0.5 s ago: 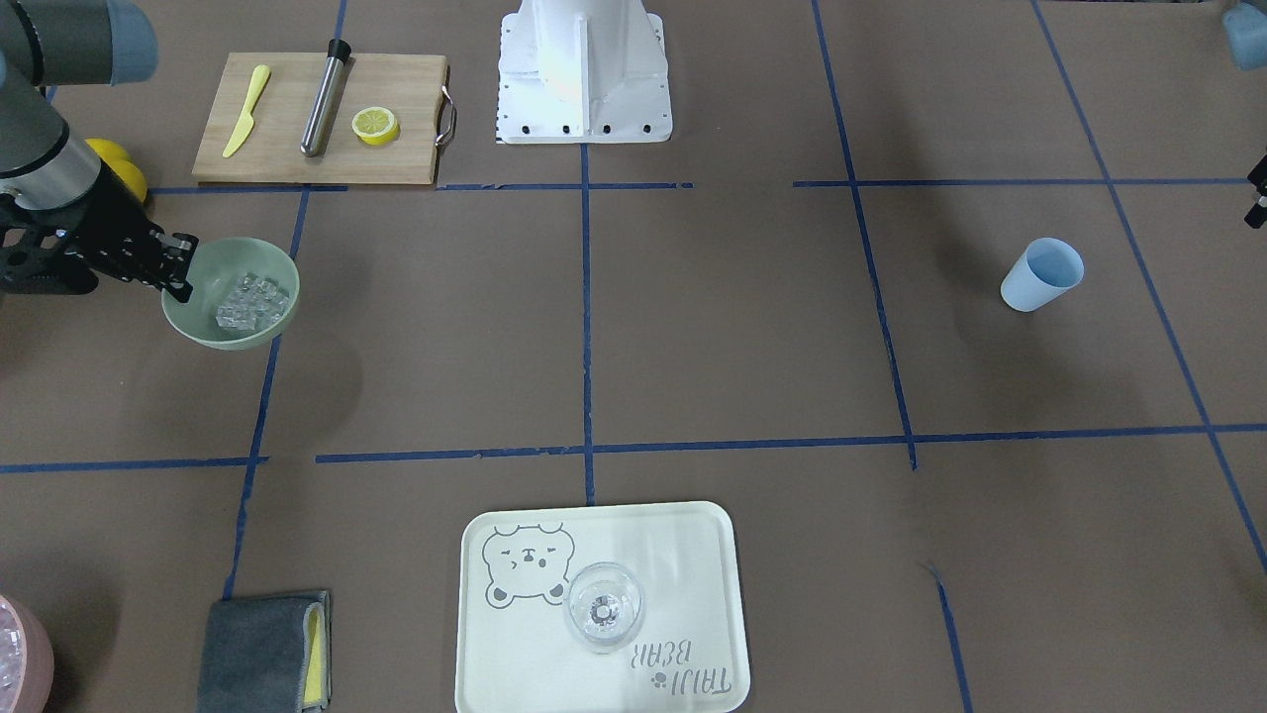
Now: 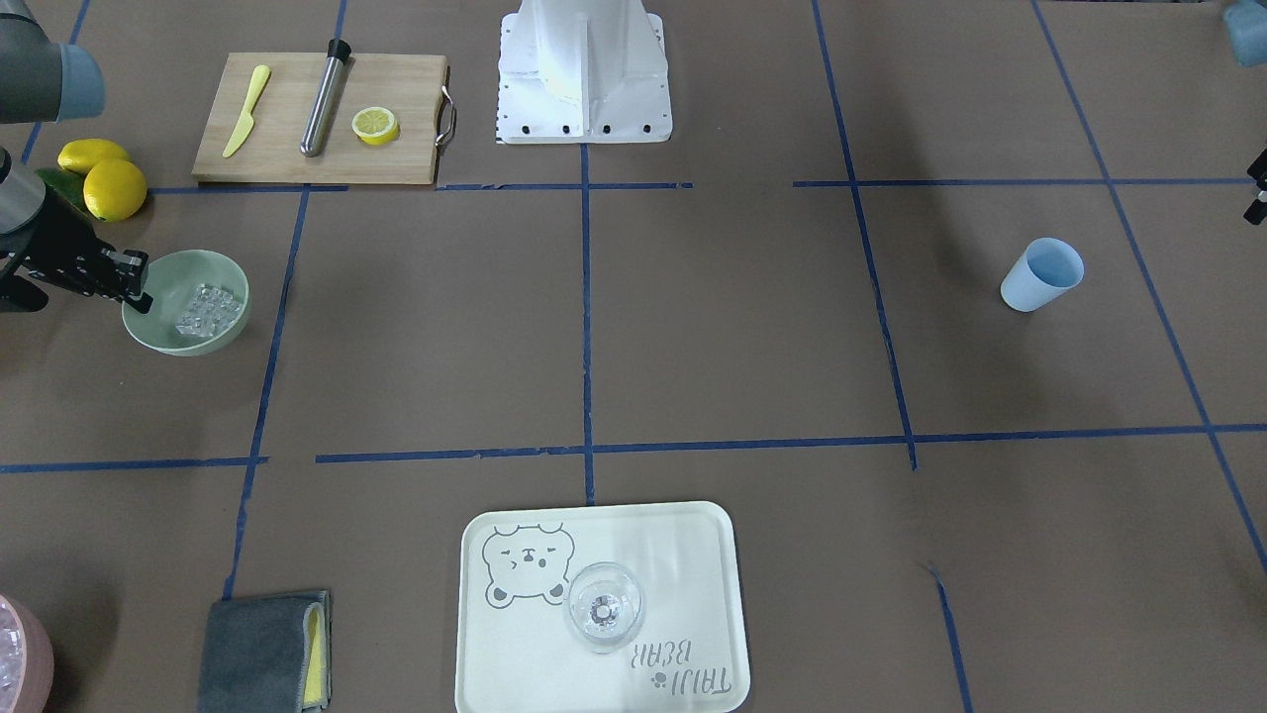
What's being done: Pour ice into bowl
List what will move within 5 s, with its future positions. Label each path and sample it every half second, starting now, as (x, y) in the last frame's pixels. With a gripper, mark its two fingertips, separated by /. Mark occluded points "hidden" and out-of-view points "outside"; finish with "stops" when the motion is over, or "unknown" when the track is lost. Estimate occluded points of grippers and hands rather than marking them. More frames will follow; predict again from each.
robot's left gripper: outside/(1253, 222) outside/(1246, 216) outside/(1245, 217) outside/(1245, 216) outside/(1245, 217) outside/(1247, 232) outside outside outside outside outside
robot's right gripper: (148, 307)/(145, 307) (143, 301)/(140, 302) (143, 303)/(140, 303) (153, 301)/(143, 301) (154, 294)/(99, 295) (52, 292)/outside outside outside outside outside outside

